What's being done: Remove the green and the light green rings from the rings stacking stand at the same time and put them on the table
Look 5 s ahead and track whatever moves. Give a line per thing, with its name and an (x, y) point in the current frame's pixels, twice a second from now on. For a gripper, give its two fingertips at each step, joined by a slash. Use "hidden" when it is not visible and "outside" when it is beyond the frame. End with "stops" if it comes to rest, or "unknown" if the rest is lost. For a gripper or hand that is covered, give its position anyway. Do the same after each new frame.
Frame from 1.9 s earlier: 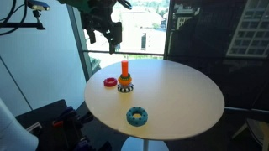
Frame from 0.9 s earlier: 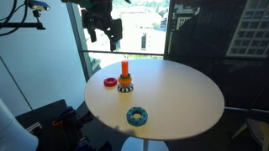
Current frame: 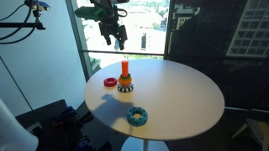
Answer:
gripper: (122, 50)/(110, 46) (124, 60)/(114, 56) (125, 61)/(115, 56) (123, 63)/(114, 58) (123, 67)/(114, 62) (125, 72)/(116, 68) (124, 77)/(117, 71) (125, 78)/(117, 73) (125, 78)/(119, 72) (126, 80)/(119, 74) (127, 80)/(121, 74)

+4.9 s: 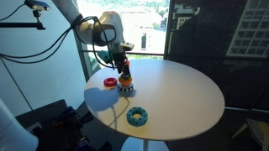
green ring stack: (126, 76) (127, 76) (128, 76) (128, 76) (129, 75) (128, 73) (127, 66) (125, 59) (121, 55) (116, 56) (116, 66)
gripper: (126, 80)/(120, 74) (128, 80)/(122, 74) (130, 79)/(124, 73) (130, 79)/(125, 73) (131, 79)/(127, 74) (130, 76)/(126, 71) (129, 71)/(125, 66) (128, 62)/(124, 58) (122, 56)/(117, 52) (119, 59)/(113, 55) (118, 69)/(113, 65)

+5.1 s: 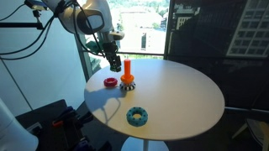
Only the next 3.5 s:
green ring stack: (116, 69) (115, 78) (114, 84) (114, 91) (113, 97) stops
gripper: (118, 72)/(113, 68) (117, 81)/(112, 76) (117, 88)/(111, 84) (117, 96)/(111, 93) (117, 99)/(109, 94) (114, 96)/(106, 91) (112, 82)/(103, 78) (111, 67)/(102, 64)

